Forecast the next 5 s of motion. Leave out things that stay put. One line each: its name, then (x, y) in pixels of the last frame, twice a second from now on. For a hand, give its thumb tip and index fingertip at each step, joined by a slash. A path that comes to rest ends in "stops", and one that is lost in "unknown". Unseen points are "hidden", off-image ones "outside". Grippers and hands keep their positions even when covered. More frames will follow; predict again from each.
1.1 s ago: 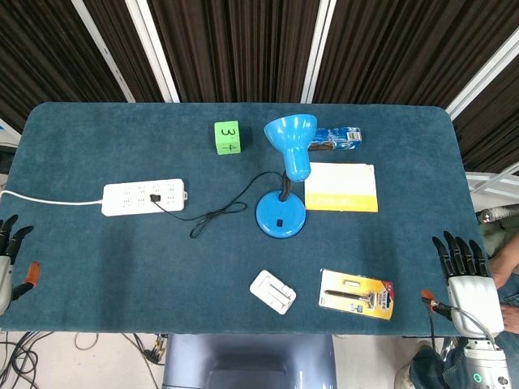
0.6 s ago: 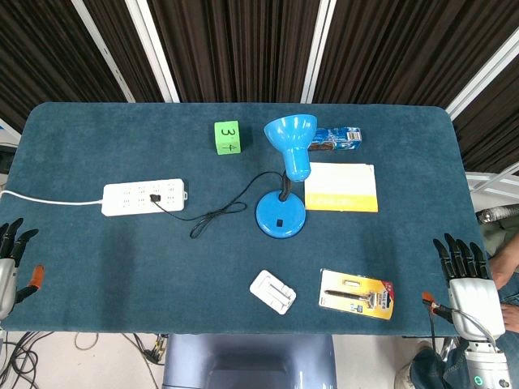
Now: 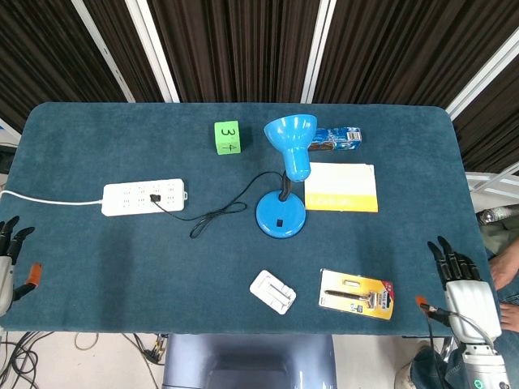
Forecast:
right robot hand: (418, 297)/(429, 242) (381, 272)/(373, 231) (324, 257)/(311, 222) (292, 259)/(279, 224) (294, 254)/(281, 223) (298, 255)/(284, 224) (294, 255)/(281, 223) (292, 253)/(279, 222) (291, 254)/(278, 221) (290, 256)/(277, 222) (289, 257)/(276, 223)

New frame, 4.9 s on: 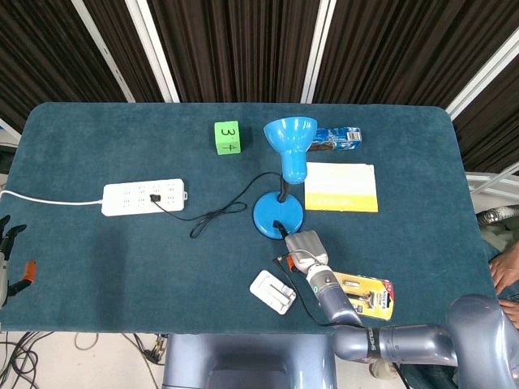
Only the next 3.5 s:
right robot hand: (289, 257)/(277, 223) (289, 259)/(276, 224) (288, 262)/(273, 226) (287, 264)/(272, 227) (286, 264)/(271, 227) (297, 253)/(282, 217) (333, 242)/(324, 200) (370, 241)/(365, 193)

